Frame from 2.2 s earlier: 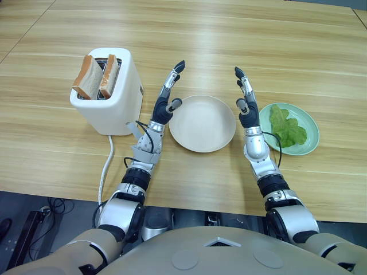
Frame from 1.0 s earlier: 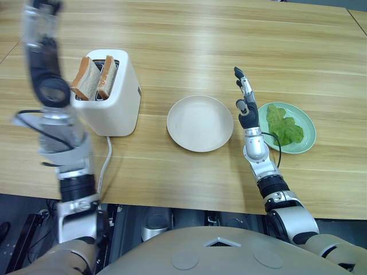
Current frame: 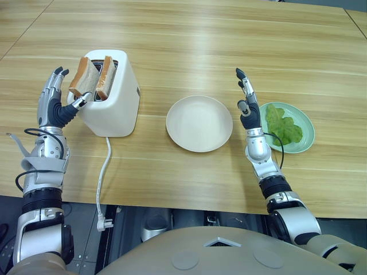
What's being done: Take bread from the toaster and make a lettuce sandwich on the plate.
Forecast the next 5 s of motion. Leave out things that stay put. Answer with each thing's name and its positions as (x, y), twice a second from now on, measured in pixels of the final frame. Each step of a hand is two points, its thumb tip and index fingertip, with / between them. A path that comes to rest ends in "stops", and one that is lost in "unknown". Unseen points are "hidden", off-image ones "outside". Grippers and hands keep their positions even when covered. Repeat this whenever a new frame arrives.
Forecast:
slice of white bread: (91, 87) (93, 85) (95, 84) (94, 80) (90, 71) (80, 62) (65, 56) (89, 40) (130, 53) (166, 83) (202, 113)
left robot hand: (90, 94)/(68, 70) (87, 92)/(77, 78) (88, 89)/(80, 77) (86, 83)/(79, 72) (79, 72)/(74, 62) (61, 55)/(58, 44) (37, 32)/(37, 21) (52, 12)/(50, 4) (98, 26)/(95, 21) (149, 60)/(145, 55) (199, 94)/(196, 89)
right robot hand: (241, 103)/(237, 69) (240, 103)/(236, 69) (240, 103)/(236, 69) (240, 103)/(236, 69) (238, 103)/(235, 69) (238, 103)/(235, 70) (238, 103)/(234, 70) (244, 102)/(242, 68) (254, 109)/(258, 78) (263, 122)/(276, 97) (273, 135)/(294, 116)

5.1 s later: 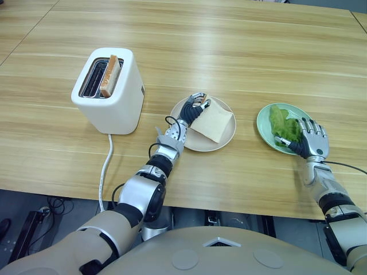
slice of white bread: (209, 119) (207, 124) (205, 127) stops
green lettuce leaf: (286, 127) (302, 129) (313, 131) (313, 131) (314, 131) (314, 131) (319, 133) (319, 132) (287, 111) (242, 99) (202, 107)
mint green plate: (287, 129) (303, 133) (313, 135) (313, 135) (313, 135) (313, 135) (326, 140) (325, 139) stops
left robot hand: (209, 101)/(206, 96) (208, 98)/(204, 93) (206, 97)/(202, 91) (205, 98)/(202, 90) (205, 97)/(203, 89) (205, 97)/(202, 89) (205, 97)/(202, 90) (205, 98)/(202, 90) (194, 84)/(190, 69) (156, 65)/(145, 36) (95, 52)/(74, 7)
right robot hand: (275, 138)/(298, 120) (289, 131)/(302, 115) (299, 124)/(304, 113) (297, 124)/(309, 114) (292, 137)/(319, 118) (296, 146)/(323, 129) (309, 144)/(315, 136) (314, 131)/(317, 127) (283, 111)/(286, 103) (238, 99)/(239, 90) (199, 111)/(198, 104)

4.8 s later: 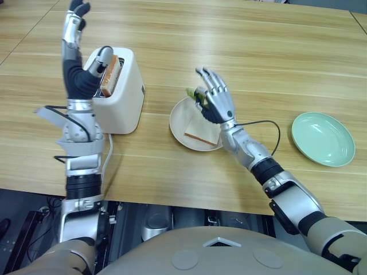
slice of white bread: (112, 83) (112, 83) (112, 83) (113, 81) (114, 80) (114, 81) (114, 81) (113, 80) (110, 76) (101, 63) (102, 58)
green lettuce leaf: (204, 100) (200, 118) (201, 121) (202, 122) stops
left robot hand: (109, 49)/(89, 6) (75, 57)/(50, 8) (96, 86)/(78, 56) (105, 94)/(93, 72) (109, 94)/(101, 77) (111, 93)/(102, 77) (114, 92)/(103, 77) (111, 90)/(101, 76) (105, 82)/(97, 71) (92, 58)/(83, 48) (86, 36)/(74, 26)
right robot hand: (198, 100)/(197, 92) (202, 129)/(200, 121) (191, 137)/(195, 109) (187, 142)/(193, 106) (186, 145)/(191, 106) (185, 145)/(191, 106) (185, 145)/(190, 107) (185, 146)/(190, 107) (184, 146)/(190, 108) (185, 145)/(191, 107) (195, 137)/(205, 99)

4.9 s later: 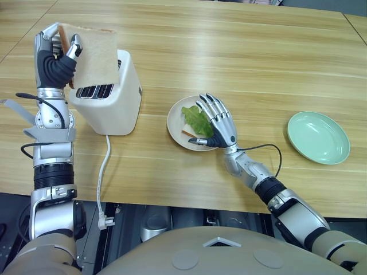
slice of white bread: (204, 127) (204, 127) (204, 127) (204, 127) (204, 127) (202, 128) (201, 129) (201, 129) (202, 128) (203, 125) (203, 117)
slice of white bread: (92, 57) (140, 60) (187, 90) (201, 112) (208, 121) (204, 119) (201, 121) (202, 125) (204, 123) (204, 119) (204, 112)
green lettuce leaf: (204, 123) (204, 123) (204, 123) (204, 123) (204, 123) (202, 123) (201, 124) (201, 125) (203, 124) (203, 121) (203, 114)
beige plate: (201, 124) (201, 124) (201, 124) (201, 124) (201, 124) (201, 125) (201, 125) (201, 125) (201, 125) (201, 122) (201, 114)
left robot hand: (77, 36)/(64, 26) (125, 37)/(115, 26) (180, 68)/(175, 61) (199, 92)/(194, 87) (207, 106)/(200, 102) (203, 107)/(197, 102) (201, 97)/(194, 100) (190, 63)/(185, 57) (185, 81)/(190, 70) (187, 124)/(193, 118) (186, 130)/(190, 123)
right robot hand: (189, 140)/(197, 102) (222, 124)/(237, 87) (233, 124)/(251, 86) (205, 151)/(214, 109) (195, 160)/(200, 120) (190, 160)/(192, 127) (189, 158)/(190, 127) (189, 159)/(190, 129) (203, 149)/(202, 121) (217, 135)/(212, 114) (212, 138)/(209, 123)

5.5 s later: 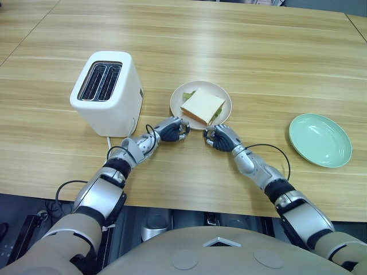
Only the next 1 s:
slice of white bread: (202, 110) (203, 106) (204, 102)
slice of white bread: (203, 105) (204, 101) (205, 97)
green lettuce leaf: (203, 107) (204, 103) (205, 99)
beige plate: (201, 105) (202, 101) (203, 97)
left robot hand: (185, 136)/(188, 128) (164, 122)/(174, 95) (144, 109)/(160, 62)
right robot hand: (207, 140)/(205, 132) (229, 127)/(226, 103) (251, 114)/(247, 75)

